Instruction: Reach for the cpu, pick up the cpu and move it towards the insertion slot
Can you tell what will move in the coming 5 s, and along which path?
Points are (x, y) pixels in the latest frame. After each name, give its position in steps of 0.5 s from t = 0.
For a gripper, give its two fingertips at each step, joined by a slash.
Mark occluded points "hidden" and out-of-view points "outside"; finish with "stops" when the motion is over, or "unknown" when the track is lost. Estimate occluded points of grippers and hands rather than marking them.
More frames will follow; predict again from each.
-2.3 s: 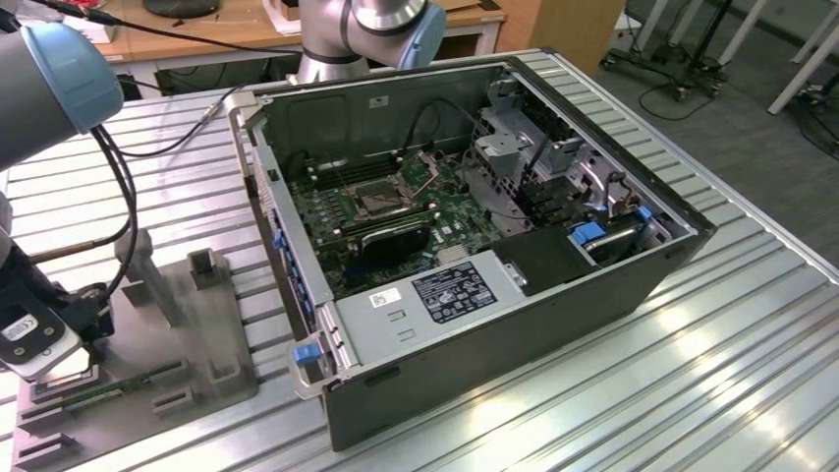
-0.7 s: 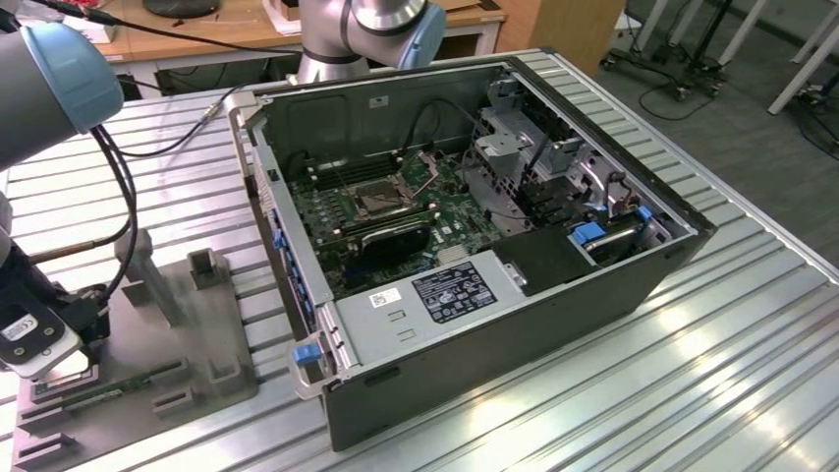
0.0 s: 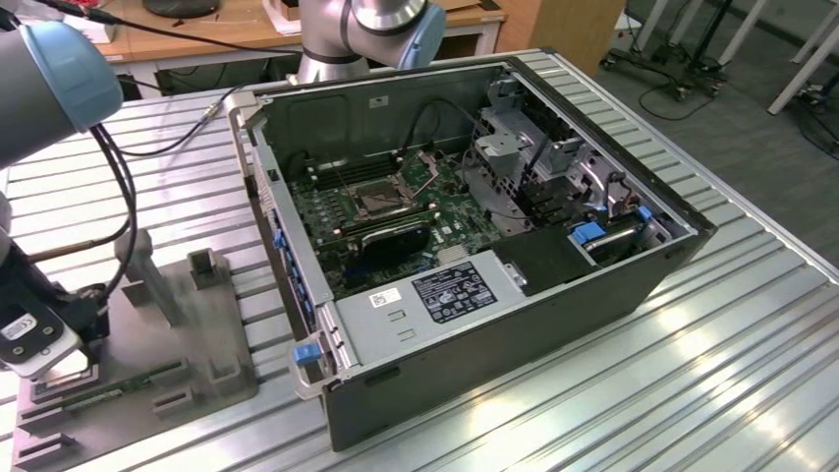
square CPU chip: (64, 379) (61, 376) (58, 373) (56, 372) (54, 371) (53, 369) (51, 368) (48, 366) stops
gripper: (199, 367)/(157, 375) (198, 365)/(156, 373) (197, 363)/(154, 371) (196, 362)/(154, 369) (196, 362)/(153, 369) (196, 361)/(153, 369) (195, 359)/(152, 367) (194, 357)/(150, 365) stops

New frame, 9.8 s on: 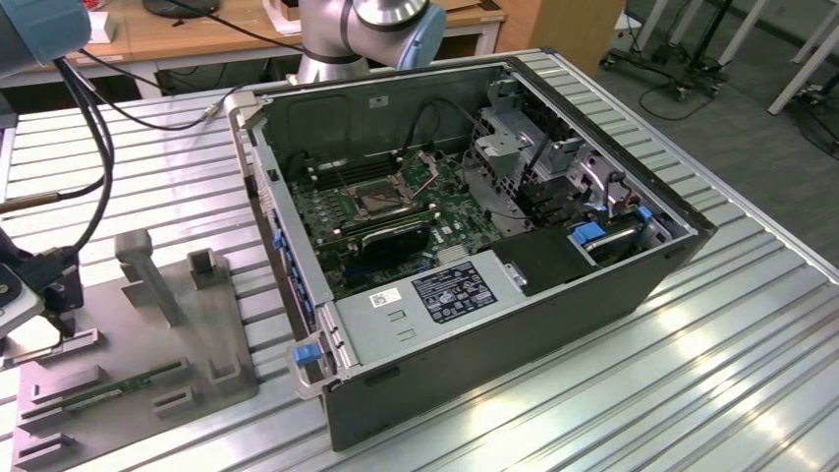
square CPU chip: (31, 354) (28, 352) (25, 349) (22, 347) (18, 343) (15, 341) (15, 340) (13, 339) (11, 337) stops
gripper: (187, 344)/(141, 352) (186, 343)/(140, 351) (185, 341)/(139, 349) (184, 338)/(137, 346) (183, 336)/(136, 344) (182, 334)/(134, 342) (181, 334)/(134, 341) (181, 333)/(133, 340) stops

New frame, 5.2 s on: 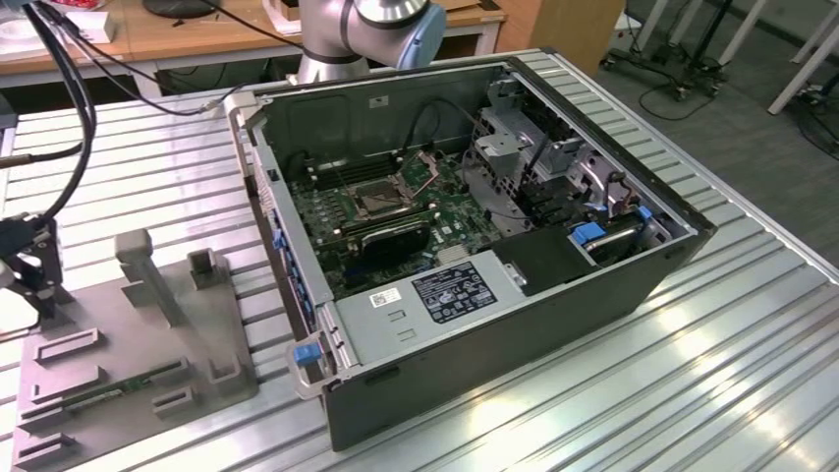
square CPU chip: (7, 333) (7, 333) (6, 333) (4, 332) (3, 329) (2, 327) (1, 325) (0, 322) stops

